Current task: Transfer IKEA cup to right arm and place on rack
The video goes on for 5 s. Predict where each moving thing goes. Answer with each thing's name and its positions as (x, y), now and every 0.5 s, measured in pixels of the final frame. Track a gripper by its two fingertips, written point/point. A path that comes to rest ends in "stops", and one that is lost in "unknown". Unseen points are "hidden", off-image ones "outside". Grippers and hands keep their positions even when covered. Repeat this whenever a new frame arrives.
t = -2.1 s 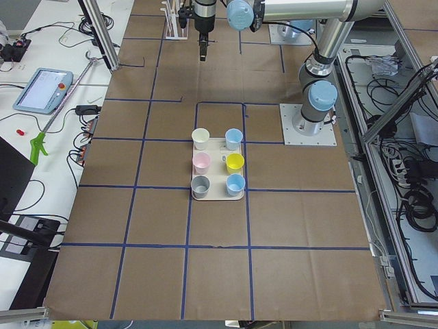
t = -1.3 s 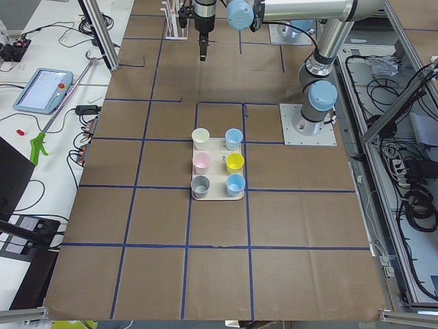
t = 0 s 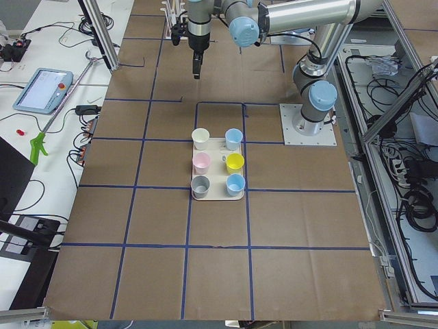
cream cup: (201, 138) (201, 138) (201, 138) (201, 138) (201, 138) (201, 139) (201, 139) (200, 138) (199, 128) (190, 108) (181, 87)
robot's left gripper: (197, 80)/(200, 65) (196, 95)/(200, 79) (196, 107)/(200, 91) (196, 120)/(199, 105) (198, 134)/(200, 119) (201, 137)/(203, 122) (203, 139)/(204, 125) (202, 133)/(202, 130) (200, 122)/(200, 121) (193, 107)/(193, 107) (185, 87)/(185, 87)
robot's right gripper: outside outside outside outside outside outside (213, 0)/outside (204, 4)/outside (194, 3)/(195, 1) (192, 1)/(194, 4) outside/(197, 5)

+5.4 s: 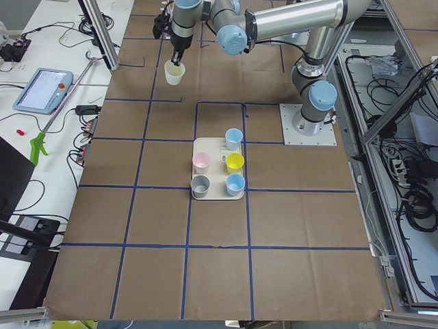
cream cup: (174, 72) (174, 34) (183, 26) (191, 23) (194, 23) (195, 23) (196, 23) (196, 23) (196, 23) (195, 22) (192, 19)
robot's left gripper: (176, 60)/(176, 60) (178, 26)/(178, 25) (190, 22)/(190, 21) (200, 20)/(201, 20) (203, 18)/(203, 18) (204, 19)/(205, 19) (204, 19)/(205, 19) (204, 19)/(205, 18) (204, 18)/(204, 18) (203, 18)/(204, 17) (197, 22)/(208, 14)
robot's right gripper: outside/(200, 12) outside/(198, 14) outside/(197, 13) (190, 1)/(198, 18) (194, 8)/(203, 24) (194, 8)/(203, 24) (191, 13)/(201, 29) (189, 15)/(199, 31) stops

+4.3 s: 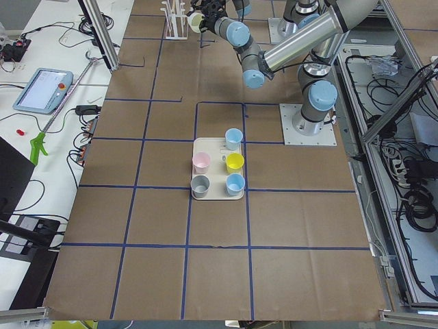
cream cup: (196, 23) (193, 20) (190, 17) (186, 14) (178, 9) (170, 4) (165, 1) (163, 1) (162, 2) (164, 7) (166, 15)
robot's left gripper: (203, 18)/(204, 17) (200, 20)/(206, 15) (192, 29)/(205, 17) (183, 41)/(194, 27) (173, 59)/(180, 44) (178, 59)/(181, 44) (201, 58)/(200, 43) (217, 66)/(218, 52) (236, 96)/(238, 81) (243, 114)/(244, 99) (239, 127)/(240, 112)
robot's right gripper: (189, 18)/(196, 29) (189, 17)/(196, 29) (186, 15)/(193, 27) (178, 8)/(185, 20) outside/(175, 9) outside outside outside outside (159, 4)/outside (161, 7)/outside

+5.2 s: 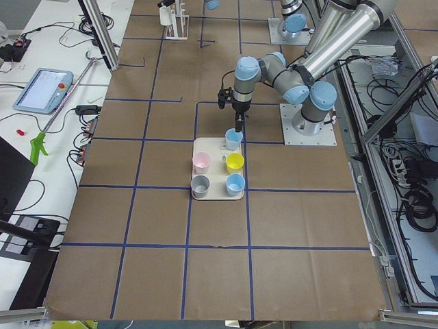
light blue cup: (233, 138) (233, 139) (233, 139) (224, 133) (212, 125) (190, 103) (168, 81) (161, 48) (169, 29) (184, 24) (193, 22)
robot's left gripper: (237, 131)/(238, 116) (235, 137)/(236, 122) (234, 138)/(234, 127) (229, 132)/(229, 132) (214, 119)/(214, 119) (182, 97)/(182, 96) (161, 47)/(162, 46) (169, 25)/(169, 25) (188, 21)/(189, 20) (196, 17)/(196, 17) (199, 19)/(200, 19)
robot's right gripper: (160, 6)/outside outside outside outside outside outside outside outside outside/(196, 4) outside/(201, 15) (191, 4)/(202, 19)

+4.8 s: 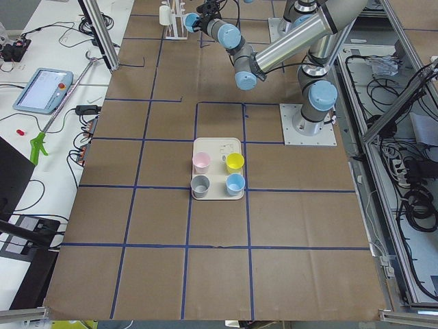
robot's left gripper: (198, 19)/(199, 19) (200, 19)/(200, 19) (200, 19)/(201, 19) (200, 19)/(201, 19) (200, 19)/(201, 19) (200, 19)/(201, 19) (197, 20)/(202, 18) (193, 23)/(206, 15) (186, 31)/(200, 20) (177, 48)/(186, 32) (177, 56)/(180, 40)
robot's right gripper: (192, 2)/(201, 17) (191, 7)/(202, 22) (187, 13)/(199, 26) (184, 15)/(197, 29) (185, 17)/(197, 30) (186, 20)/(196, 30) (186, 20)/(195, 30) (186, 20)/(195, 30) (180, 16)/(189, 26) outside/(177, 8) outside

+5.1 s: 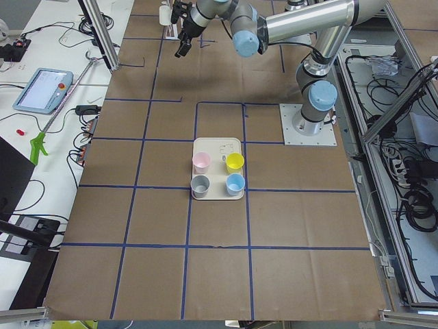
robot's left gripper: (179, 55)/(181, 39) (206, 56)/(206, 42) (213, 60)/(212, 46) stops

